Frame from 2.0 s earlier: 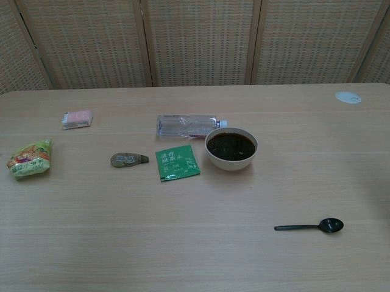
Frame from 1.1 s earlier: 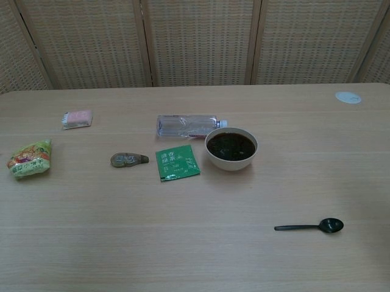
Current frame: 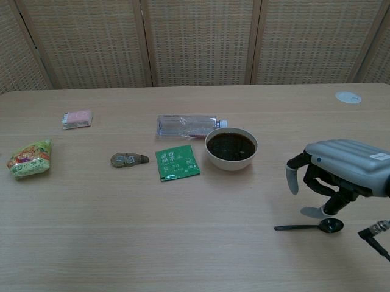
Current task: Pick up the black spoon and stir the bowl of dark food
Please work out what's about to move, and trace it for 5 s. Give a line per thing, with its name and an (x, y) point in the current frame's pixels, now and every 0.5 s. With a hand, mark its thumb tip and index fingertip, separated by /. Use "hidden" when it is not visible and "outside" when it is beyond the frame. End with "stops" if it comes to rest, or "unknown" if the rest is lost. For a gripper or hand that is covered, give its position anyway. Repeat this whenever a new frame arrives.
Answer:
black plastic spoon: (313, 226) (313, 226) (313, 226) (312, 224) (307, 219) (303, 216) (302, 216) (304, 207) (301, 170) (293, 140) (271, 117)
five-fingered robot hand: (302, 211)/(295, 193) (287, 221)/(281, 209) (283, 230)/(277, 220) (286, 230)/(281, 222) (285, 228)/(284, 223) (286, 228)/(284, 224) (289, 226)/(286, 224) (292, 213)/(289, 214) (289, 173)/(285, 174) (281, 131)/(277, 133) (261, 99)/(257, 101)

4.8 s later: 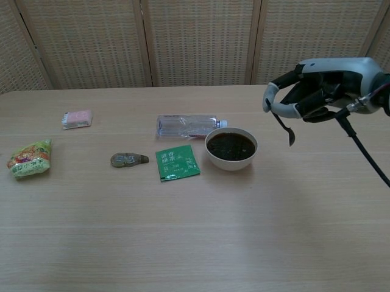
black plastic spoon: (282, 124) (255, 107) (230, 113) (221, 129) (221, 137) (222, 141) (223, 142) (226, 143) (225, 142) (229, 141) (230, 144)
five-fingered robot hand: (271, 107)/(266, 110) (246, 86)/(242, 88) (222, 95)/(218, 96) (210, 112)/(207, 113) (211, 121)/(207, 123) (212, 128)/(208, 130) (214, 129)/(210, 131) (218, 132)/(214, 133) (215, 130)/(212, 132) (224, 128)/(220, 130) (224, 133)/(221, 135)

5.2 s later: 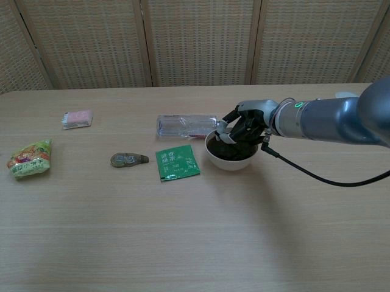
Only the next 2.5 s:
black plastic spoon: (229, 147) (233, 142) (236, 144) (229, 155) stops
five-fingered robot hand: (221, 136)/(218, 138) (230, 130)/(227, 133) (234, 131)/(231, 133) (230, 139)/(233, 131) (239, 116)/(243, 108) (300, 96)/(300, 78)

